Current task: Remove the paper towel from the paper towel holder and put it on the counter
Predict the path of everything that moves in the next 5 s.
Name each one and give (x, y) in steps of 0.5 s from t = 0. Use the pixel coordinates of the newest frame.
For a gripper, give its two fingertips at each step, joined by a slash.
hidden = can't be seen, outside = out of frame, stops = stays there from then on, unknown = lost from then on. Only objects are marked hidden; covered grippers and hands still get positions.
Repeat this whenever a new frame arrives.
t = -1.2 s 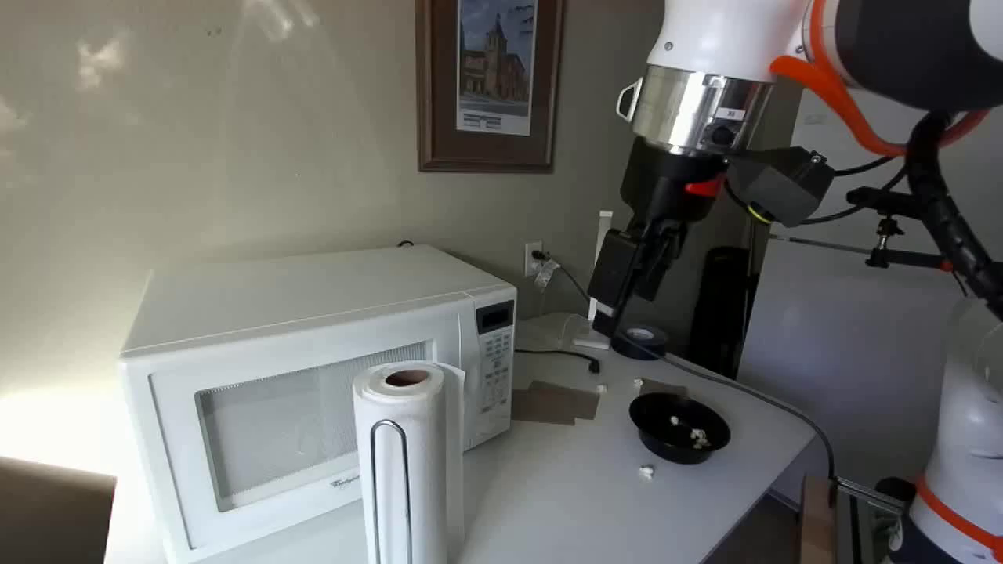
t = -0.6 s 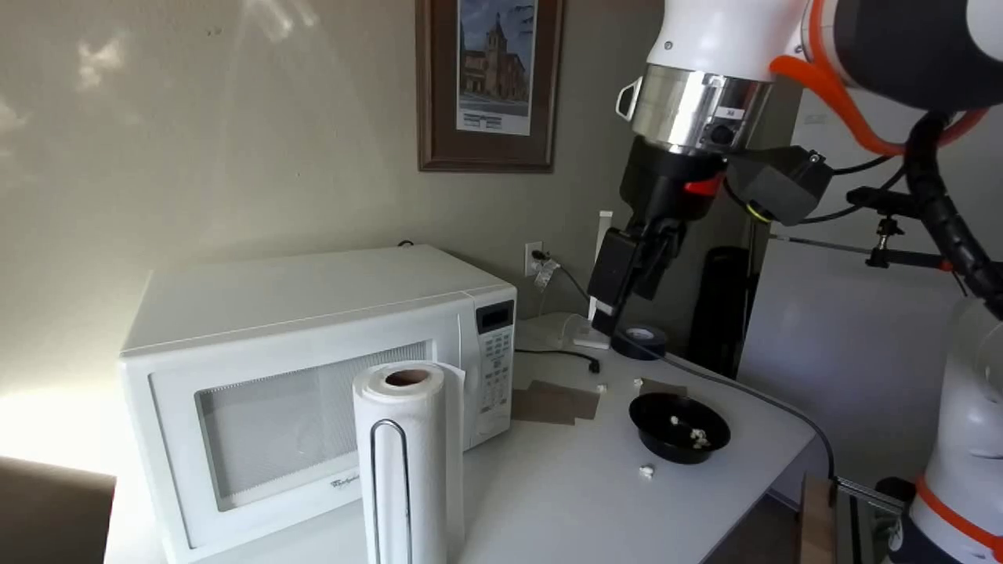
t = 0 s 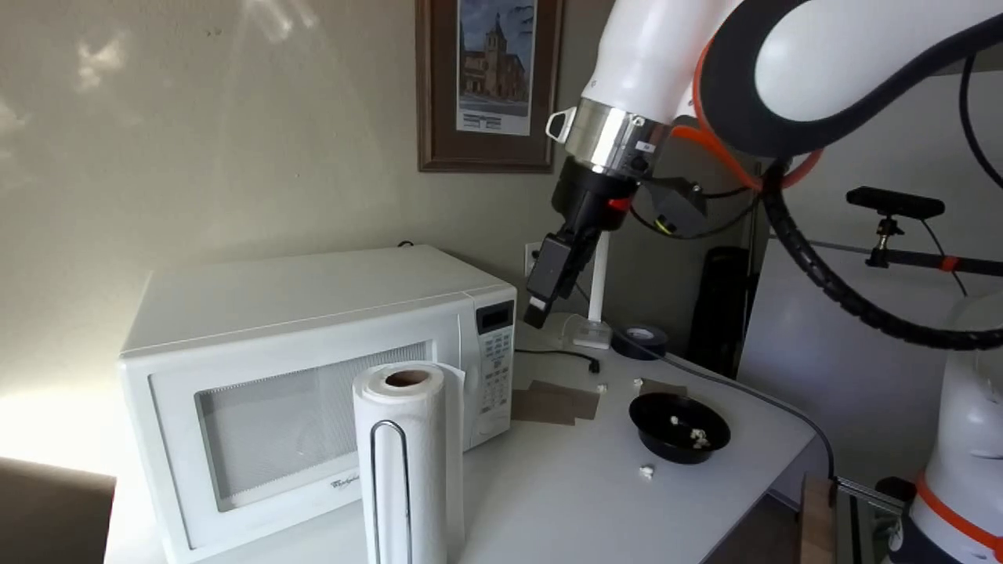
white paper towel roll: (409, 479) (409, 479) (409, 479) (409, 479) (409, 479) (409, 476) (409, 473) (408, 442) (406, 410) (412, 348) (417, 274)
chrome wire paper towel holder: (398, 525) (398, 525) (398, 525) (398, 525) (398, 525) (405, 521) (412, 517) (416, 517) stops
gripper: (558, 296)/(533, 324) (516, 312)/(498, 342) (481, 325)/(463, 357) (452, 335)/(430, 367) (434, 346)/(411, 378) (421, 363)/(411, 377) (414, 368)/(412, 372) (408, 356)/(406, 359) (410, 310)/(408, 313) (419, 230)/(417, 232) (425, 154)/(423, 156)

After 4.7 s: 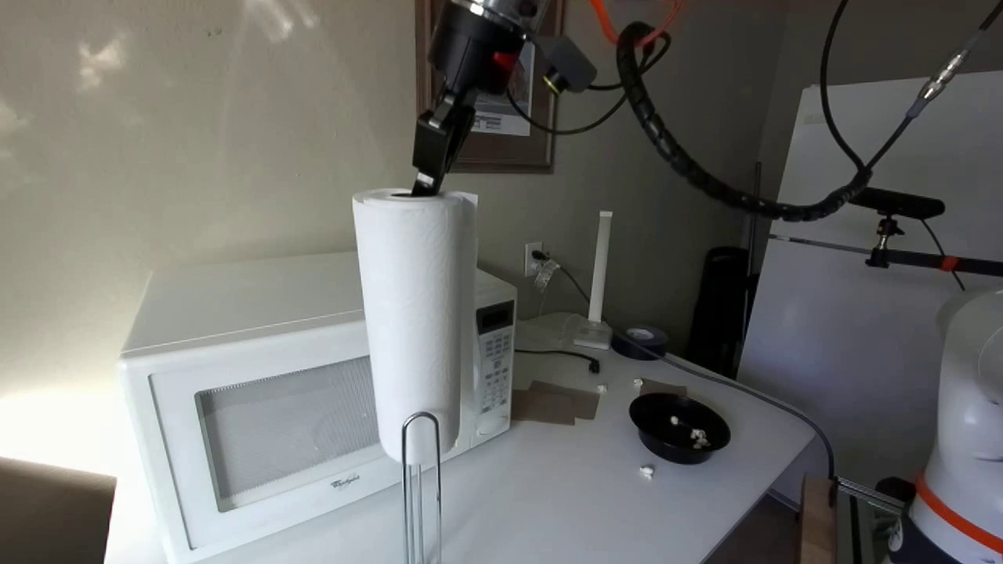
white paper towel roll: (415, 320) (418, 252) (455, 214) (521, 272) (544, 324) (557, 370) (569, 417) (561, 430) (555, 442) stops
gripper: (422, 203)/(420, 206) (428, 131)/(425, 132) (462, 93)/(459, 94) (527, 160)/(525, 162) (564, 255)/(562, 258) (576, 317)/(574, 321) (575, 323)/(573, 327) (570, 335)/(568, 338) (569, 337)/(560, 352) (574, 310)/(555, 338) (582, 288)/(562, 312)

